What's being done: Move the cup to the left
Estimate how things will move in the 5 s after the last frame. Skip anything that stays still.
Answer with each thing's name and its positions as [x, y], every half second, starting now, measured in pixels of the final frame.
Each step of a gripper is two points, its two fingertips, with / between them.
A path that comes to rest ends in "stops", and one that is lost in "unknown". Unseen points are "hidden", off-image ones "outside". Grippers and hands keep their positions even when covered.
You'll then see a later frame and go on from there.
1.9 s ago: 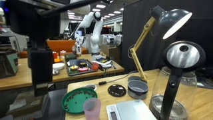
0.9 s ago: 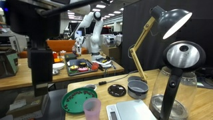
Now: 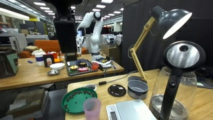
gripper: [73, 60]/[71, 40] [73, 61]/[72, 41] [74, 61]/[72, 41] [76, 60]/[74, 41] [105, 67]/[104, 47] [111, 94]/[114, 71] [111, 93]/[114, 70] [106, 100]/[111, 78] outside/[101, 103] outside/[98, 107] outside/[96, 106]

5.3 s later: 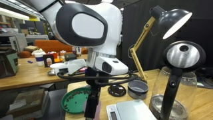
pink translucent cup: [92, 110] [92, 110] [92, 110] [95, 111] [96, 111] [92, 106] [94, 90] [102, 73] [106, 68] [108, 66] [117, 53]
gripper: outside/[93, 105] outside/[91, 107] outside/[95, 113] [97, 119]/[97, 117] [96, 115]/[96, 114] [92, 109]/[92, 108] [94, 90]/[94, 90] [102, 74]/[102, 73] [107, 67]/[107, 67] [107, 67]/[107, 66] [118, 52]/[118, 52]

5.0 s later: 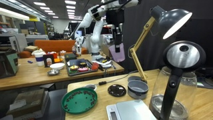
pink translucent cup: [117, 53] [127, 52] [133, 60] [133, 71] [132, 76] [130, 80] [130, 84] [131, 84] [130, 79] [127, 79] [128, 84]
gripper: [118, 52]/[118, 52] [129, 51]/[129, 51] [134, 59]/[134, 59] [134, 72]/[134, 71] [133, 79]/[133, 78] [130, 82]/[130, 81] [130, 85]/[130, 84] [130, 88]/[130, 88] [130, 79]/[130, 78] [126, 82]/[126, 81] [128, 84]/[128, 83]

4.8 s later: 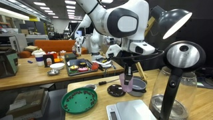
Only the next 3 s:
pink translucent cup: [126, 83] [130, 85] [131, 87] [130, 89] [129, 90] [127, 92] [126, 93]
black and silver kettle lid: [184, 56] [184, 56] [184, 56] [184, 57] [183, 59] [183, 61] [182, 62]
gripper: [126, 84]/[126, 83] [130, 87]/[130, 86] [131, 88]/[131, 88] [131, 91]/[131, 90] [127, 92]/[127, 92] [127, 90]/[126, 89] [129, 92]/[126, 86]

